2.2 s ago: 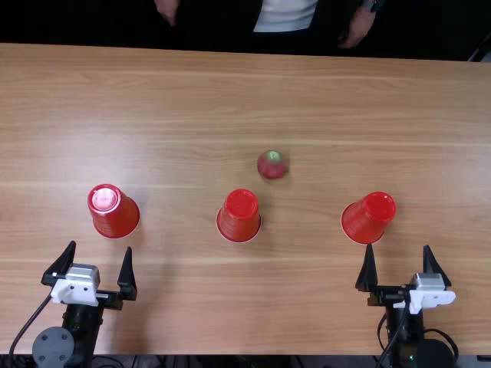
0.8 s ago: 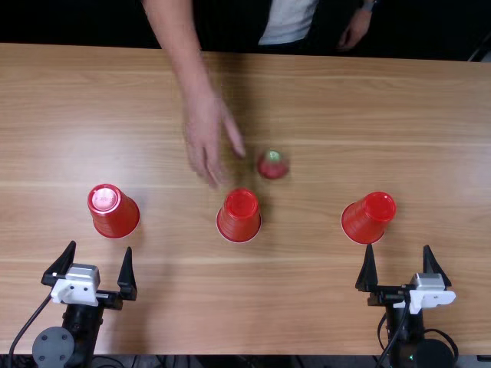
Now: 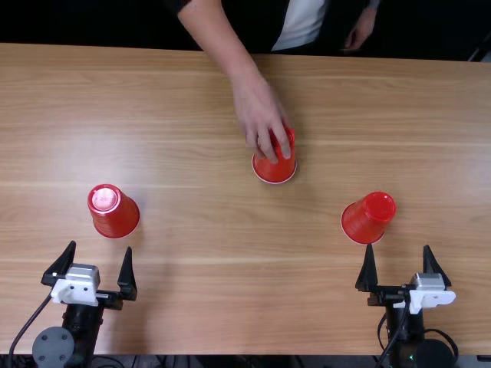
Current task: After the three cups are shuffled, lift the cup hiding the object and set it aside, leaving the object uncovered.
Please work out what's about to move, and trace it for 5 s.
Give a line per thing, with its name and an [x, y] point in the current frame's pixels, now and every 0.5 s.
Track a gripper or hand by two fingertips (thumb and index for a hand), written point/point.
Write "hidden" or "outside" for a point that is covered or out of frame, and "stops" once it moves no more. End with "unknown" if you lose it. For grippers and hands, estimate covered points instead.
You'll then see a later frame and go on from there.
red plastic cup: [275, 156] [250, 196] [245, 209] [242, 219] [290, 218] [342, 217] [358, 205] [357, 203] [357, 206] [337, 213] [234, 228]
red plastic cup: [367, 218] [367, 218] [367, 218] [367, 218] [310, 214] [249, 209] [238, 216] [241, 216] [242, 213] [263, 206] [355, 191]
hand on the left: [291, 131]/[288, 157] [263, 172]/[261, 203] [254, 173]/[255, 201] [247, 170]/[250, 195] [281, 177]/[294, 199] [318, 183]/[342, 204] [332, 177]/[358, 194] [264, 115]/[273, 131] [242, 124]/[244, 144] [265, 165]/[273, 190] [329, 160]/[358, 178]
hand on the right: [347, 46]/[344, 51] [349, 45]/[348, 50] [356, 105]/[361, 121] [363, 170]/[374, 198] [308, 168]/[313, 196] [249, 161]/[246, 187] [235, 166]/[234, 193] [300, 116]/[303, 139] [339, 123]/[347, 150] [331, 162]/[343, 198] [228, 172]/[233, 212]

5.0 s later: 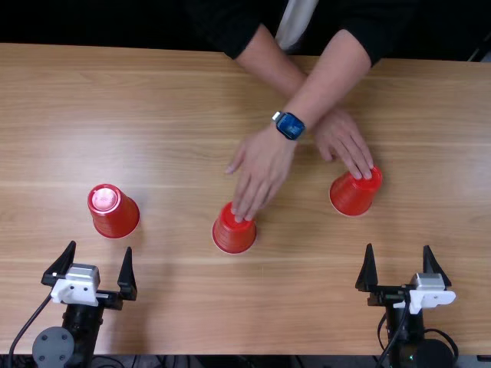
red plastic cup: [234, 228] [237, 212] stops
red plastic cup: [355, 191] [361, 212] stops
hand on the left: [329, 160]/[358, 178] [338, 179]/[365, 198] [265, 117]/[280, 130] [187, 49]/[189, 55] outside outside outside outside outside outside outside
hand on the right: [228, 172]/[233, 212] [223, 159]/[235, 197] [260, 107]/[269, 131] [301, 52]/[304, 63] outside outside outside outside outside outside outside
robot's left gripper: [78, 241]/[130, 248] [78, 241]/[130, 248] [78, 241]/[130, 248] [78, 241]/[130, 248] [78, 241]/[130, 248] [77, 242]/[130, 248] [53, 240]/[112, 242] [35, 253]/[100, 250] [38, 252]/[101, 248] [41, 251]/[103, 247] [41, 246]/[103, 242]
robot's right gripper: [370, 243]/[425, 244] [370, 243]/[425, 244] [370, 243]/[425, 244] [370, 243]/[425, 244] [370, 243]/[425, 244] [371, 243]/[426, 244] [387, 240]/[449, 240] [389, 231]/[450, 229] [385, 235]/[443, 233] [375, 226]/[432, 222] [290, 211]/[339, 189]

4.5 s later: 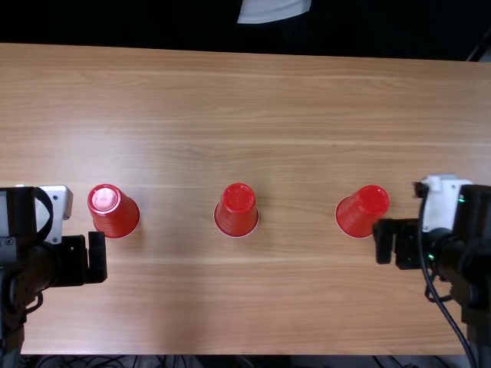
red plastic cup: [236, 210] [236, 210] [236, 210] [236, 210] [236, 210] [236, 210] [236, 211] [249, 184] [283, 178] [299, 217] [301, 236]
robot's left gripper: [41, 251]/[103, 247] [41, 246]/[103, 242] [41, 245]/[103, 241] [41, 243]/[103, 239] [41, 241]/[103, 237] [40, 238]/[103, 235] [40, 238]/[103, 234] [41, 238]/[103, 235] [41, 238]/[103, 235] [41, 238]/[103, 235] [43, 235]/[105, 232]
robot's right gripper: [370, 225]/[427, 219] [285, 210]/[333, 188] [232, 211]/[275, 186] [214, 207]/[255, 181] [213, 214]/[252, 190] [215, 215]/[250, 194] [221, 213]/[244, 199] [222, 193]/[248, 179] [282, 169]/[311, 159] [287, 222]/[314, 213] [289, 241]/[318, 231]

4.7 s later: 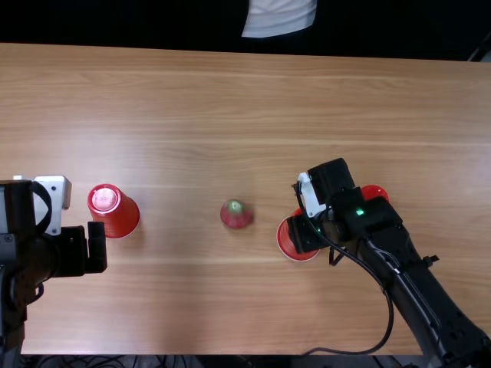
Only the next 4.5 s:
robot's left gripper: [41, 238]/[103, 234] [43, 235]/[105, 231] [44, 235]/[105, 231] [44, 238]/[105, 234] [47, 258]/[107, 254] [56, 264]/[113, 263] [71, 255]/[125, 259] [73, 244]/[126, 250] stops
robot's right gripper: [289, 233]/[316, 224] [286, 241]/[321, 230] [286, 211]/[330, 196] [356, 209]/[409, 204] [368, 242]/[423, 239] [375, 264]/[432, 264] [381, 264]/[440, 266] [390, 246]/[452, 249] [372, 245]/[426, 247] [372, 245]/[426, 247]

